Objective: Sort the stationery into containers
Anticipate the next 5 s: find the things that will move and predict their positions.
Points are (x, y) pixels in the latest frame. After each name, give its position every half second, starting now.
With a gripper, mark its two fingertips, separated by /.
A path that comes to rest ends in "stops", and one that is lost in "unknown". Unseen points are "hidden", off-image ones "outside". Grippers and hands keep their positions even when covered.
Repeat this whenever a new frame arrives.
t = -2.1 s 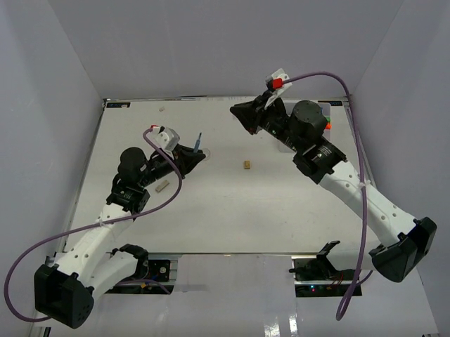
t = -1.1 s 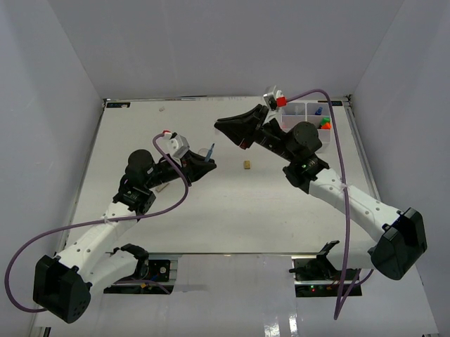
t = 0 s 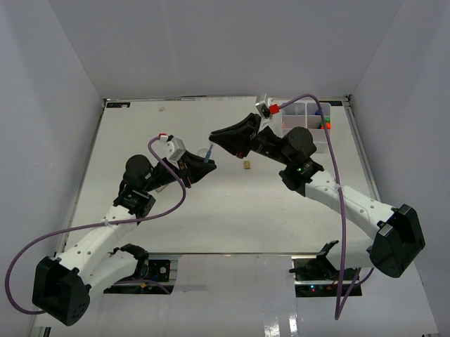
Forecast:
robot's right gripper: (209, 135)/(210, 134) (208, 138)/(208, 136) (209, 136)/(210, 133) (210, 140)/(212, 136) (210, 141)/(212, 137) (212, 151)/(218, 135) (210, 132)/(221, 115) (206, 135)/(212, 127) (205, 136)/(209, 129) (204, 137)/(207, 132) (204, 137)/(205, 135)

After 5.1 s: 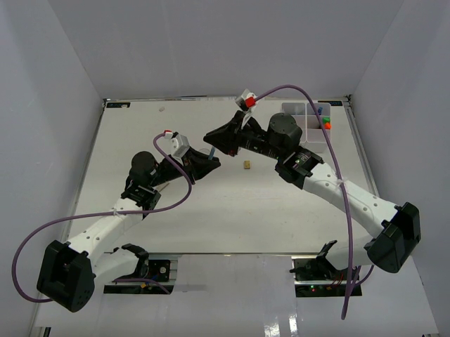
blue pen: (212, 151) (214, 145) (216, 140) (218, 136) (221, 145) (242, 155) (285, 130) hidden hidden (296, 110) (296, 110)
robot's left gripper: (220, 161)/(221, 162) (221, 156)/(222, 158) (224, 145)/(225, 147) (226, 142)/(227, 144) (223, 150)/(226, 155) (213, 154)/(225, 168) (190, 154)/(209, 159) (177, 153)/(196, 154) (174, 152)/(193, 152) stops
robot's right gripper: (204, 137)/(205, 135) (206, 134)/(208, 132) (208, 124)/(209, 122) (209, 123)/(211, 121) (210, 134)/(212, 133) (236, 136)/(238, 135) (286, 109)/(288, 108) (286, 101)/(288, 100) (278, 108)/(291, 104) (251, 119)/(269, 113) (241, 163)/(256, 160)

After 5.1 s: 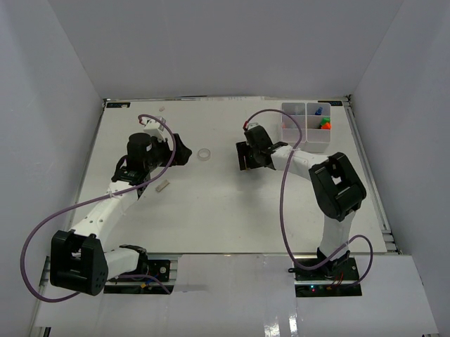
robot's left gripper: (171, 151)/(190, 151) (171, 151)/(190, 151) (171, 151)/(190, 151) (171, 151)/(190, 151) (172, 152)/(191, 152) (173, 153)/(191, 153) (164, 158)/(183, 154) (153, 180)/(171, 177) (155, 187)/(170, 186) (172, 188)/(180, 188) (174, 185)/(181, 184)
robot's right gripper: (241, 165)/(256, 163) (248, 165)/(252, 165) (289, 145)/(294, 145) (319, 136)/(323, 138) (320, 135)/(324, 137) (315, 134)/(328, 138) (309, 137)/(327, 142) (295, 156)/(312, 159) (286, 159)/(303, 160) stops

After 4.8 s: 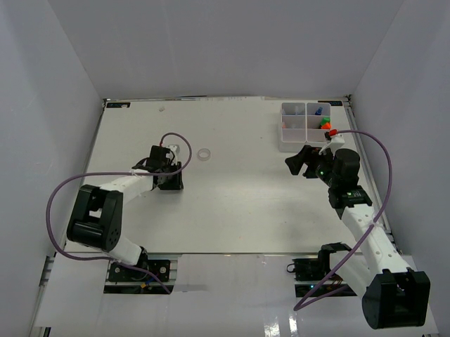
long off-white eraser: hidden hidden (168, 184) (168, 179) (168, 176) (168, 177) (167, 177) (189, 173) (215, 167) (221, 168) (229, 164)
robot's left gripper: (175, 187)/(182, 187) (172, 184)/(181, 181) (164, 185)/(175, 180) (164, 179)/(175, 173) (162, 175)/(175, 169) (162, 174)/(172, 169) (165, 172)/(168, 171) (190, 157)/(193, 158) (222, 162)/(224, 166) (224, 166)/(225, 170) (224, 166)/(226, 170)
robot's right gripper: (286, 159)/(304, 159) (286, 159)/(304, 159) (285, 160)/(302, 160) (285, 160)/(302, 160) (285, 159)/(303, 159) (285, 159)/(303, 159) (285, 160)/(302, 159) (265, 166)/(279, 161) (238, 162)/(248, 156) (225, 165)/(233, 162) (223, 166)/(225, 165)

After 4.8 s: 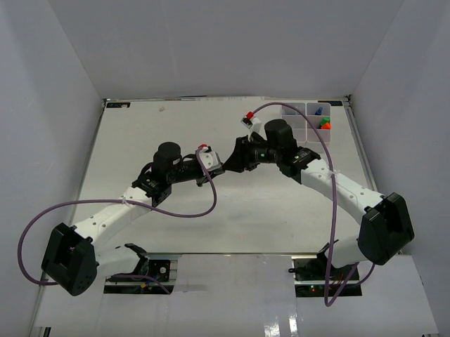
long off-white eraser: (221, 168) (237, 161) hidden hidden hidden hidden hidden hidden hidden hidden hidden
clear tape roll: hidden hidden hidden (204, 154) (204, 154) (204, 154) (204, 154) (205, 154) (204, 152) (208, 157) (224, 156)
robot's left gripper: (224, 166)/(226, 170) (222, 160)/(226, 172) (203, 147)/(220, 160) (181, 149)/(201, 153) (178, 150)/(198, 153) (181, 154)/(198, 155) (187, 155)/(200, 154) (192, 151)/(201, 150) (198, 151)/(202, 151) (205, 156)/(206, 156) (229, 156)/(229, 156)
robot's right gripper: (222, 167)/(228, 164) (226, 164)/(227, 163) (296, 141)/(297, 141) (324, 132)/(326, 133) (320, 130)/(323, 132) (313, 130)/(329, 136) (305, 141)/(325, 147) (299, 151)/(317, 156) (298, 152)/(317, 156) (280, 158)/(298, 158) (236, 165)/(251, 161)

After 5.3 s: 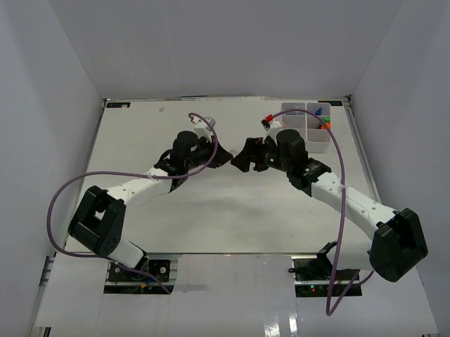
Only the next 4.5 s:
clear tape roll: (232, 155) (235, 154) (237, 154) (269, 150) (286, 146) (291, 142) (294, 138) (289, 138) stops
robot's left gripper: (232, 156)/(232, 156) (235, 156)/(235, 156) (232, 156)/(238, 157) (208, 152)/(226, 153) (176, 148)/(196, 149) (164, 146)/(186, 147) (163, 144)/(185, 145) (164, 144)/(186, 146) (163, 144)/(185, 145) (156, 142)/(180, 142)
robot's right gripper: (232, 161)/(247, 158) (234, 160)/(241, 158) (237, 158)/(241, 158) (275, 146)/(279, 147) (290, 141)/(294, 143) (293, 137)/(296, 140) (294, 135)/(297, 138) (291, 133)/(297, 141) (306, 120)/(315, 125) (341, 133)/(371, 138)

